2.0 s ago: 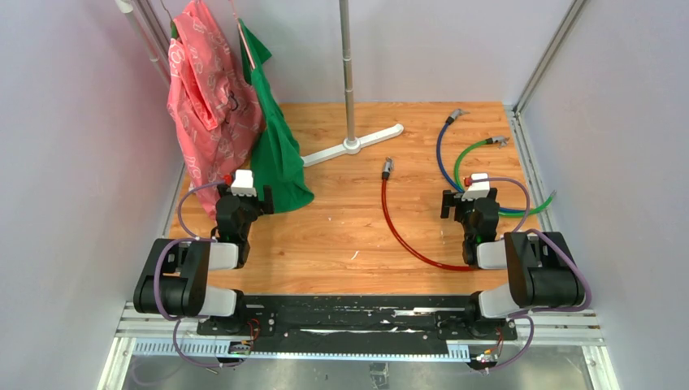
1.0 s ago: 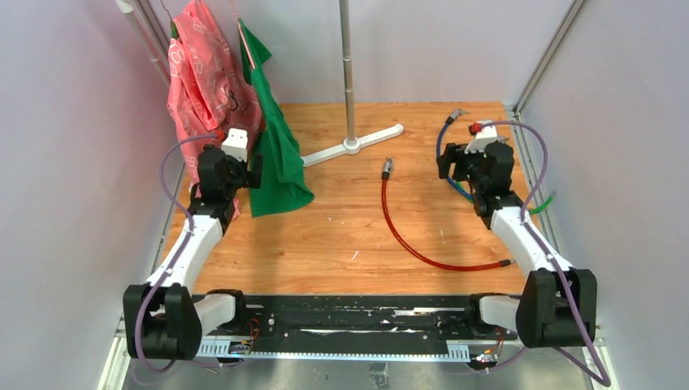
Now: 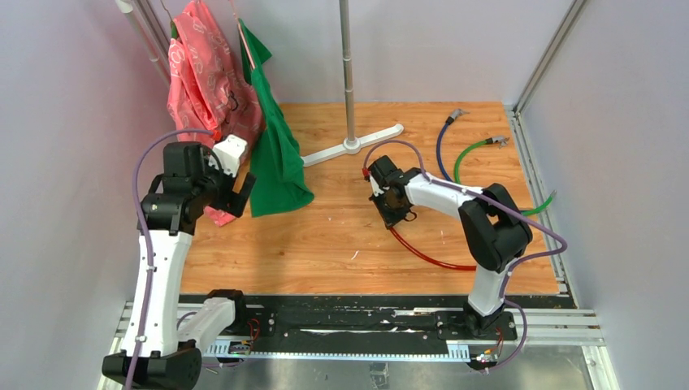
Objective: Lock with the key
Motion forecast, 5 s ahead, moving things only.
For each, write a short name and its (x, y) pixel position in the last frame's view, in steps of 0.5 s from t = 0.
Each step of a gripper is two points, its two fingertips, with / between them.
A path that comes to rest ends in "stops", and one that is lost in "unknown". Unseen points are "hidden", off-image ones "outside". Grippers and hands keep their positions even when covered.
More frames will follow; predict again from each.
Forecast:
red cable lock: (431, 226) (417, 228) (408, 230) (406, 233) (404, 232) (396, 228) (382, 227) (379, 227) (375, 230) (374, 232) (369, 238)
robot's left gripper: (214, 182)/(246, 197) (263, 184)/(278, 199) (331, 204)/(350, 214) (346, 210)/(369, 212) (362, 211)/(364, 211) (358, 205)/(359, 205) (342, 205)/(343, 205) (340, 206)/(341, 206) (339, 212)/(340, 213) (338, 213)/(339, 213) (337, 218)/(337, 218)
robot's right gripper: (389, 226)/(390, 226) (375, 225)/(376, 225) (366, 222)/(366, 222) (363, 224)/(363, 224) (362, 226)/(362, 225) (362, 226)/(387, 216) (420, 250)/(443, 264) (431, 277)/(451, 293) (429, 274)/(449, 289) (416, 261)/(436, 278) (421, 267)/(422, 267)

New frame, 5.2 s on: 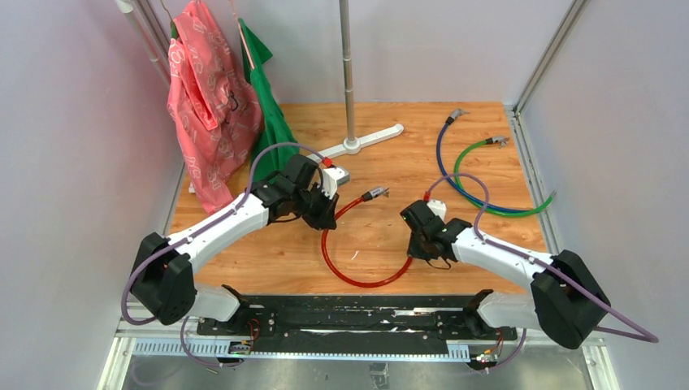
red cable lock: (367, 240) (356, 252) (344, 264) (329, 277) (320, 284) stops
robot's left gripper: (335, 224)/(336, 225) (324, 228)/(325, 228) (320, 231)/(334, 245) (347, 217)/(360, 230) (359, 224)/(367, 230) (361, 229)/(363, 230) (362, 230)/(364, 231) (363, 232)/(363, 232) (359, 231)/(360, 231) (291, 183)/(311, 197) (235, 251)/(237, 277)
robot's right gripper: (414, 253)/(414, 253) (391, 239)/(392, 239) (384, 245)/(384, 245) (373, 242)/(373, 242) (366, 240)/(367, 239) (366, 239)/(366, 239) (366, 240)/(366, 240) (359, 249)/(372, 230) (360, 253)/(367, 244) (363, 242)/(364, 242) (364, 244)/(365, 243)

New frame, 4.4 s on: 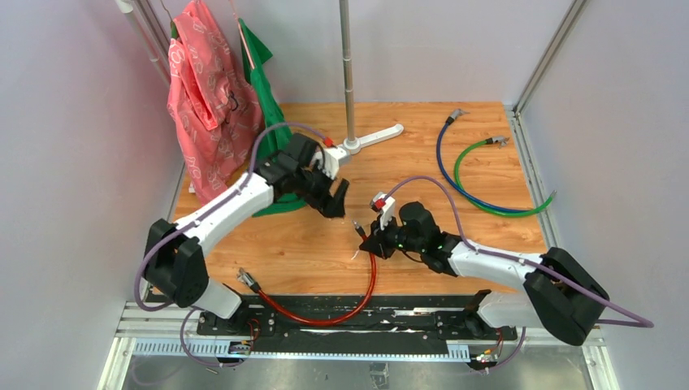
red cable lock: (317, 282) (317, 282) (318, 281) (322, 277) (326, 274) (330, 270) (334, 267) (338, 263) (341, 260) (345, 256) (346, 254)
robot's left gripper: (328, 200)/(344, 214) (234, 243)/(241, 268) (246, 264)/(239, 287) (249, 269)/(245, 280) (275, 237)/(273, 245) (319, 208)/(317, 229) (296, 210)/(315, 219) (253, 259)/(273, 254) (269, 271)/(275, 269) (279, 241)/(282, 241) (307, 190)/(310, 192)
robot's right gripper: (361, 245)/(362, 244) (365, 245)/(366, 244) (364, 244)/(365, 243) (362, 240)/(363, 239) (367, 240)/(368, 240) (390, 253)/(391, 253) (397, 246)/(398, 246) (400, 246)/(401, 246) (402, 244)/(404, 243) (387, 239)/(406, 236) (370, 182)/(388, 181)

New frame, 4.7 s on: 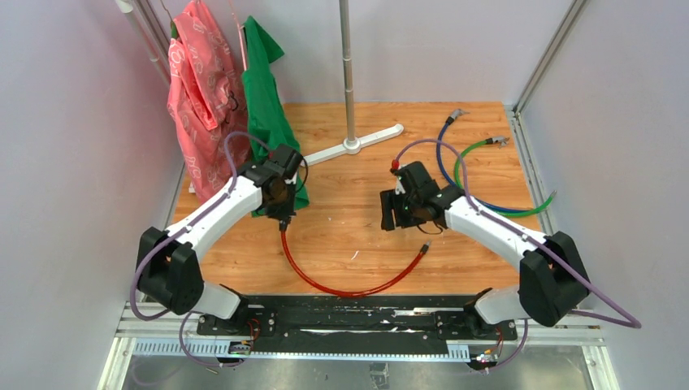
red cable lock: (347, 255) (346, 254) (345, 252) (344, 251) (343, 249) (342, 248) (341, 246) (340, 245) stops
robot's left gripper: (284, 219)/(287, 219) (321, 177)/(324, 179) (333, 172)/(335, 175) (335, 173)/(337, 176) (334, 173)/(335, 176) (332, 172)/(334, 175) (333, 176)/(335, 178) (326, 172)/(329, 174) (323, 172)/(325, 174) (308, 165)/(337, 188) (323, 190)/(329, 209)
robot's right gripper: (383, 226)/(402, 222) (365, 172)/(380, 172) (353, 172)/(363, 173) (341, 168)/(350, 169) (332, 175)/(341, 177) (330, 173)/(338, 175) (360, 197)/(370, 185) (317, 203)/(330, 185) (303, 199)/(308, 192) (312, 196)/(312, 195) (321, 216)/(321, 215)

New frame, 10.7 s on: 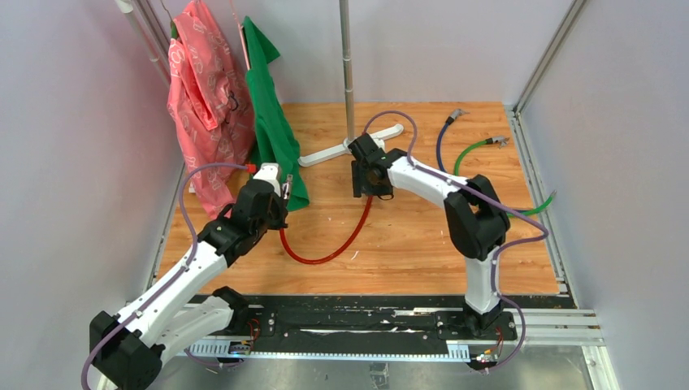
red cable lock: (327, 223) (329, 224) (324, 227) (315, 233) (329, 231) (337, 230) (335, 233) (333, 235) (333, 246) (333, 256) (333, 256)
robot's left gripper: (284, 209)/(285, 210) (286, 208)/(287, 208) (291, 205)/(292, 205) (294, 204)/(295, 205) (292, 198)/(293, 198) (289, 198)/(290, 199) (289, 201)/(290, 201) (292, 205)/(293, 206) (311, 216)/(312, 217) (324, 225)/(324, 226) (332, 222)/(332, 223)
robot's right gripper: (361, 195)/(380, 194) (370, 203)/(370, 203) (365, 215)/(366, 215) (343, 229)/(343, 229) (349, 219)/(349, 219) (391, 234)/(405, 234) (390, 240)/(403, 241) (379, 234)/(379, 234) (362, 240)/(362, 240) (357, 238)/(357, 237) (353, 239)/(353, 239)

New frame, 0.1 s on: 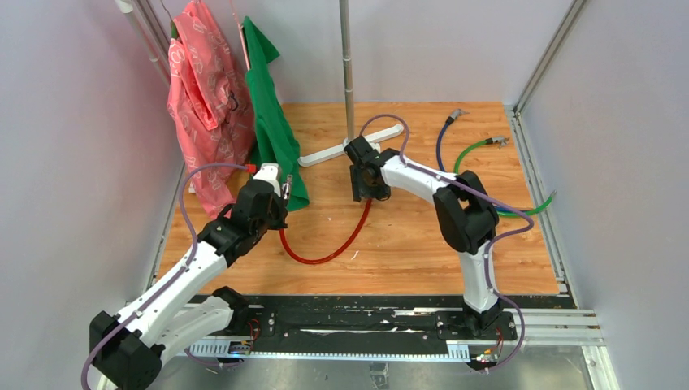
red cable lock: (327, 223) (330, 224) (321, 229) (319, 232) (333, 230) (337, 231) (334, 233) (333, 238) (333, 249) (333, 256) (333, 255)
robot's left gripper: (284, 210)/(285, 210) (287, 208)/(288, 208) (293, 205)/(293, 206) (294, 202)/(294, 203) (290, 199)/(291, 199) (289, 199)/(290, 200) (289, 201)/(290, 201) (299, 205)/(300, 206) (317, 219)/(318, 220) (327, 224)/(328, 224) (331, 222)/(332, 223)
robot's right gripper: (361, 199)/(379, 197) (371, 206)/(372, 206) (361, 219)/(361, 219) (338, 227)/(338, 227) (370, 217)/(372, 217) (393, 238)/(407, 239) (390, 238)/(396, 239) (368, 235)/(368, 235) (361, 240)/(361, 240) (354, 237)/(354, 237) (353, 238)/(354, 238)

